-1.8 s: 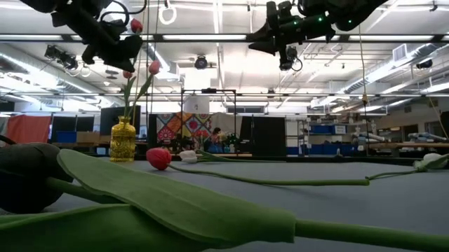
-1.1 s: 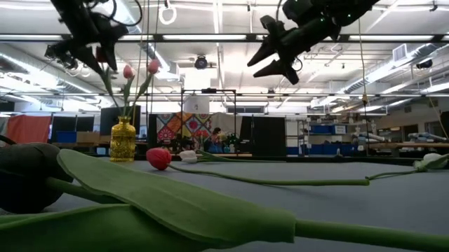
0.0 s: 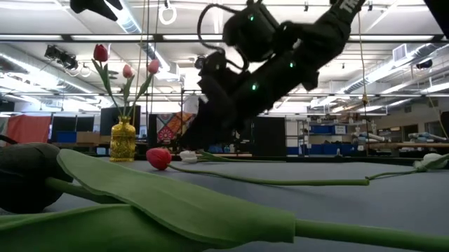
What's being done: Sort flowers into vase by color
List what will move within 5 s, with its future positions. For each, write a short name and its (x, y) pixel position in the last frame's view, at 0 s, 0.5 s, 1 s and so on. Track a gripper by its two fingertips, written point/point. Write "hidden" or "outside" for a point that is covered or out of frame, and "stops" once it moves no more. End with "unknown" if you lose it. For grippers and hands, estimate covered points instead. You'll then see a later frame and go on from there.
red tulip with bare stem: (233, 177) (232, 177) (222, 162) (202, 65) (202, 37) (207, 27) (209, 33) (156, 43) (135, 56) (130, 60) (130, 61)
robot's left gripper: (116, 22)/(121, 12) (127, 32)/(132, 22) (132, 35)/(138, 25) (132, 11)/(136, 2) (177, 13)/(179, 0) (204, 23)/(206, 11) (206, 17)/(206, 16) (161, 38)/(161, 38) (133, 53)/(133, 53) stops
robot's right gripper: (177, 147)/(188, 151) (170, 178)/(178, 178) (170, 148)/(171, 149) (174, 44)/(174, 44) (193, 3)/(193, 3) outside outside (203, 5)/(201, 15) (202, 8)/(200, 18) (205, 16)/(204, 25) (207, 18)/(205, 27)

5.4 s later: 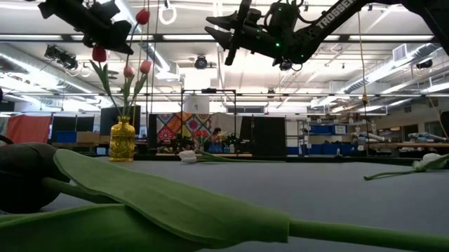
red tulip with bare stem: (129, 62) (131, 59) (131, 75) (135, 88) (138, 93) stops
robot's left gripper: (132, 54)/(133, 54) (136, 51)/(136, 51) (136, 63)/(137, 63) (126, 60)/(133, 58) (110, 18)/(118, 14) (130, 2)/outside (142, 6)/outside (141, 6)/outside (153, 24)/(156, 13) (162, 41)/(167, 31) (162, 41)/(167, 31)
robot's right gripper: (207, 18)/(205, 27) (206, 19)/(205, 28) (206, 20)/(204, 30) (205, 21)/(203, 32) (195, 76)/(198, 87) (211, 118)/(222, 127) (385, 138)/(380, 140) (423, 131)/(408, 134) (446, 162)/(428, 162) (423, 167)/(407, 167) (428, 174)/(418, 174)

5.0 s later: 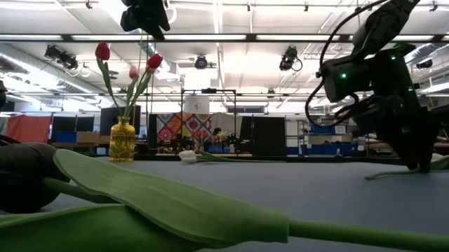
white tulip: (422, 167) (338, 101) (254, 36) (226, 21) (210, 28) (200, 33) hidden hidden hidden hidden hidden
robot's left gripper: (162, 41)/(167, 31) (163, 35)/(166, 25) (216, 19)/(213, 18) (231, 17)/(227, 18) (228, 17)/(227, 17) (193, 17)/(193, 17) outside outside outside outside outside
robot's right gripper: (428, 174)/(418, 174) (321, 109)/(321, 110) (242, 13)/(243, 15) (235, 3)/(236, 6) outside/(229, 6) outside/(241, 22) outside/(244, 19) outside/(238, 19) outside/(233, 19) stops

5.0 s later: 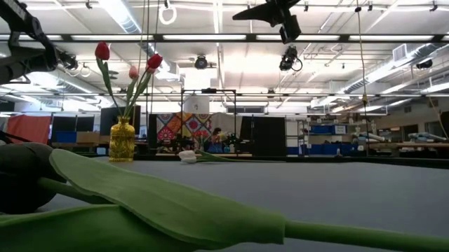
white tulip: (218, 158) (218, 158) (218, 158) (218, 158) (218, 158) (218, 158) (218, 158) (218, 158) (218, 158) (222, 158) (214, 141)
robot's left gripper: outside outside outside outside outside outside outside outside (172, 27)/(175, 19) (169, 55)/(174, 46) (157, 71)/(168, 53)
robot's right gripper: outside/(233, 19) outside/(233, 18) (241, 17)/(255, 41) (247, 39)/(261, 59) (243, 33)/(256, 54) (252, 53)/(267, 70) (234, 108)/(245, 118) (240, 144)/(243, 145) (251, 162)/(252, 161) (254, 164)/(254, 164) (237, 145)/(237, 145)

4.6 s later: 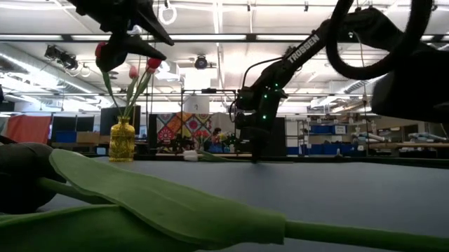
white tulip: (222, 158) (212, 137) (209, 83) (207, 28) (216, 7) (219, 6) (148, 8) (67, 11) (55, 11) hidden hidden
robot's left gripper: (167, 59)/(174, 45) (159, 69)/(169, 52) (166, 56)/(175, 39) (175, 37)/(181, 19) outside outside outside outside outside outside outside
robot's right gripper: (254, 164)/(254, 164) (232, 135)/(232, 136) (221, 98)/(221, 98) (215, 39)/(215, 39) outside/(211, 0) outside (213, 16)/(218, 30) (216, 25)/(222, 40) outside outside outside

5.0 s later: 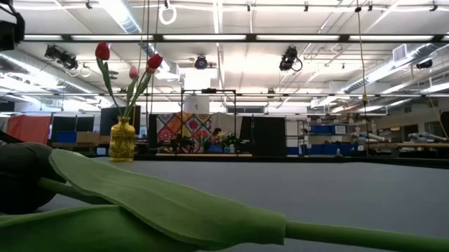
robot's right gripper: outside outside outside outside outside outside (293, 16)/(298, 30) (363, 57)/(366, 68) outside outside outside

